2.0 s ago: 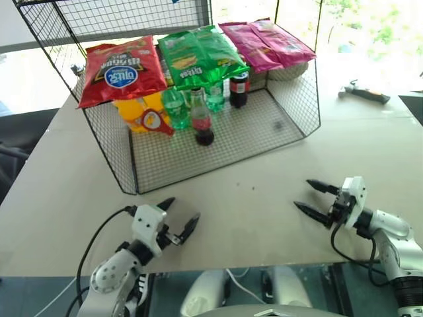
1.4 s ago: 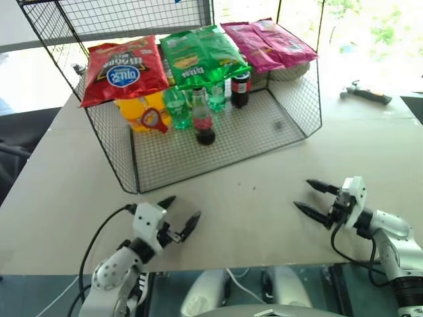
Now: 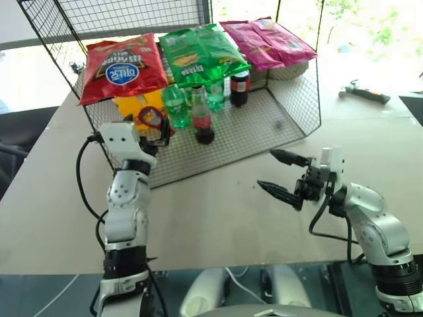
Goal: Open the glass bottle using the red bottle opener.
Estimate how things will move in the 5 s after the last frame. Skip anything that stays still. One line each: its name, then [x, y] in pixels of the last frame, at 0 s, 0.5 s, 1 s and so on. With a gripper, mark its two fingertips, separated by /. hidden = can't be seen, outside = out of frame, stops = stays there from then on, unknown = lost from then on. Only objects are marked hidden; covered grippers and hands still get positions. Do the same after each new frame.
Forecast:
red bottle opener: [155, 120] [153, 120] [157, 121] [168, 120] [175, 122] [207, 137] [227, 151] [244, 155] [265, 147] [286, 139] [298, 133]
left gripper: [131, 115]/[167, 116] [142, 110]/[158, 111] [152, 109]/[158, 111] [162, 108]/[166, 109] [168, 112]/[171, 112] [202, 125]/[206, 127] [225, 138]/[229, 140] [232, 143]/[238, 146] [221, 138]/[234, 144] [210, 132]/[229, 142] [190, 120]/[219, 129]
right gripper: [270, 151]/[256, 181] [270, 150]/[256, 180] [270, 150]/[257, 179] [271, 151]/[257, 179] [270, 151]/[256, 179] [261, 155]/[249, 179] [239, 167]/[234, 187] [240, 172]/[238, 182] [259, 163]/[257, 170] [278, 154]/[276, 158] [289, 147]/[286, 149]

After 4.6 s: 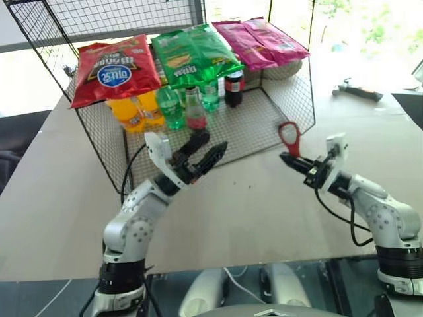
red bottle opener: [290, 137] [299, 131] [302, 127] [303, 124] [303, 118] [303, 115] [303, 115] [302, 116] [273, 127] [246, 137] [243, 138]
glass cola bottle: [196, 118] [197, 118] [197, 118] [205, 124] [222, 142] [234, 155] [236, 159] stops
red metal bottle cap: [190, 87] [192, 86] [192, 86] [199, 93] [218, 112] [233, 127] [237, 133] [237, 135] [235, 134] stops
left gripper: [208, 131]/[228, 142] [188, 117]/[218, 126] [185, 110]/[213, 117] [195, 116]/[219, 124] [216, 132]/[240, 144] [230, 141]/[255, 158] [234, 137]/[259, 158] [239, 128]/[260, 151] [233, 134]/[255, 146] [231, 134]/[253, 147] [231, 135]/[251, 148]
right gripper: [282, 153]/[280, 155] [290, 145]/[287, 147] [293, 139]/[289, 141] [294, 136]/[290, 139] [294, 131]/[291, 133] [295, 127]/[291, 130] [294, 127]/[290, 130] [293, 127]/[290, 130] [272, 131]/[269, 137] [253, 129]/[251, 139] [249, 128]/[248, 137]

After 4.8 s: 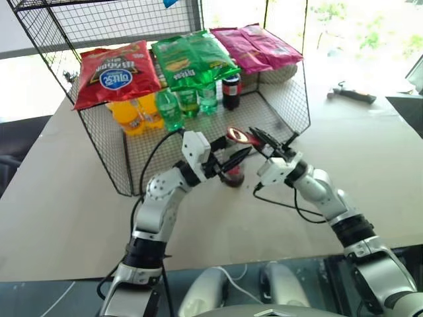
red bottle opener: [243, 137] [242, 138] [240, 136] [243, 135] [244, 132] [252, 123] [266, 105] [280, 119] [295, 133] [283, 149] [282, 171]
glass cola bottle: [233, 159] [232, 159] [231, 159] [233, 159] [235, 159] [235, 160] [235, 160] [235, 164] [235, 168] [236, 159] [235, 157]
red metal bottle cap: [233, 135] [233, 135] [231, 135] [234, 135] [236, 135] hidden [181, 222] stops
left gripper: [231, 135]/[252, 147] [230, 135]/[251, 148] [229, 135]/[250, 147] [230, 135]/[252, 147] [233, 135]/[255, 147] [234, 136]/[255, 149] [235, 137]/[256, 155] [231, 146]/[254, 168] [229, 155]/[251, 180] [220, 149]/[241, 174] [208, 149]/[230, 171]
right gripper: [250, 127]/[248, 137] [248, 129]/[247, 138] [246, 127]/[245, 135] [249, 119]/[247, 124] [252, 113]/[250, 118] [260, 105]/[258, 111] [275, 92]/[272, 98] [284, 116]/[279, 120] [291, 140]/[287, 143] [279, 161]/[275, 164] [279, 184]/[276, 187]

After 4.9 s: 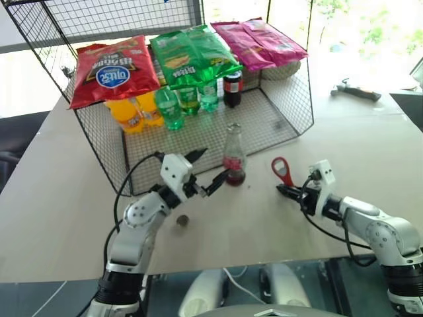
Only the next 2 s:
red bottle opener: [282, 171] [282, 170] [282, 172] [288, 174] [288, 179]
left gripper: [208, 149]/[230, 170] [210, 153]/[231, 174] [207, 159]/[228, 181] [198, 170]/[220, 190] [192, 168]/[215, 188]
right gripper: [280, 184]/[276, 187] [278, 183]/[275, 185] [280, 185]/[276, 187] [287, 186]/[281, 190] [297, 186]/[286, 195]

